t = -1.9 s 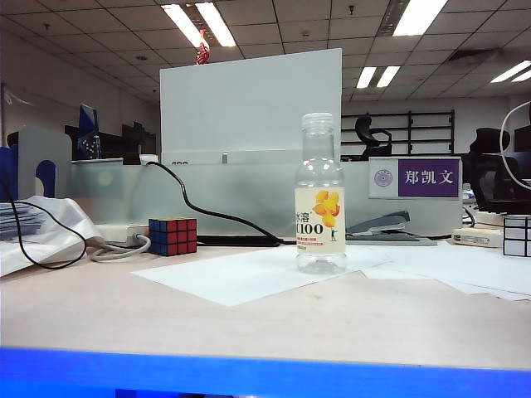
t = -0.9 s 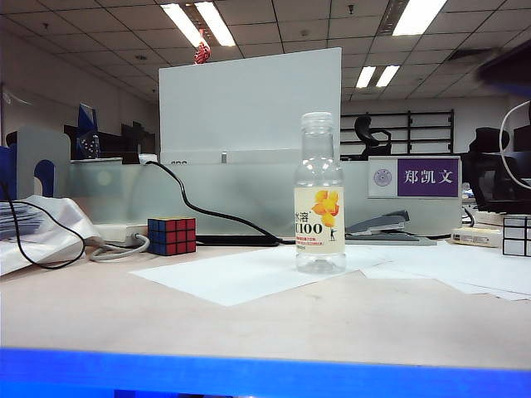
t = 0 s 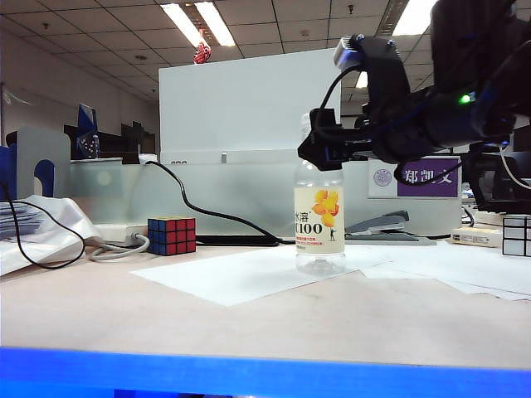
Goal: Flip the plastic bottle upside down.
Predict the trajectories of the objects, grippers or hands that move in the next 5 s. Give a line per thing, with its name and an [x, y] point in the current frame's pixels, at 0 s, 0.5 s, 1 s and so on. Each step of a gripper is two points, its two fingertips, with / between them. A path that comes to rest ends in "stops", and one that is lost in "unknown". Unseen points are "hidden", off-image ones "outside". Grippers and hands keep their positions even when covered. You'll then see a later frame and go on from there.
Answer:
clear plastic bottle with fruit label: [319, 196] [319, 196] [315, 191] [261, 95] [183, 9] hidden hidden hidden hidden hidden hidden
robot's right gripper: [297, 153]/[350, 151] [286, 185]/[337, 180] [295, 186]/[328, 184] [265, 53]/[274, 96] outside/[187, 31] outside outside outside stops

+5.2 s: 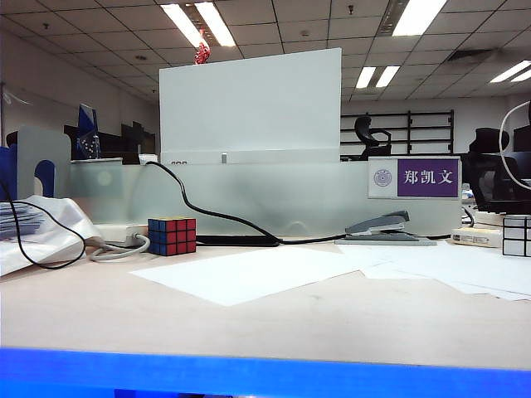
clear plastic bottle with fruit label: hidden hidden hidden [69, 98] [119, 109] [202, 141] [229, 169] [243, 177] [254, 185] stops
robot's left gripper: outside outside outside outside [137, 77]/[153, 71] [218, 117]/[228, 108] [246, 129]/[251, 122] [259, 148]/[263, 142] [272, 148]/[276, 143] stops
robot's right gripper: outside outside outside outside [219, 16]/[220, 19] [268, 71]/[269, 74] [292, 78]/[293, 81] stops

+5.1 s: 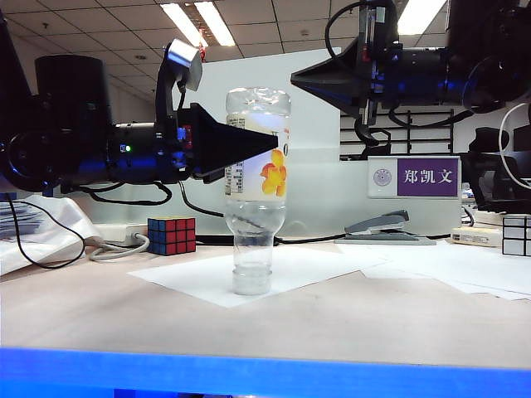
robot's left gripper: [272, 152]/[279, 142] [268, 138]/[278, 122] [263, 118]/[276, 97] [259, 56]/[268, 27] outside outside outside outside outside outside outside
robot's right gripper: [293, 77]/[293, 79] [293, 77]/[293, 79] [292, 76]/[293, 79] [292, 76]/[292, 79] outside outside outside outside outside outside outside

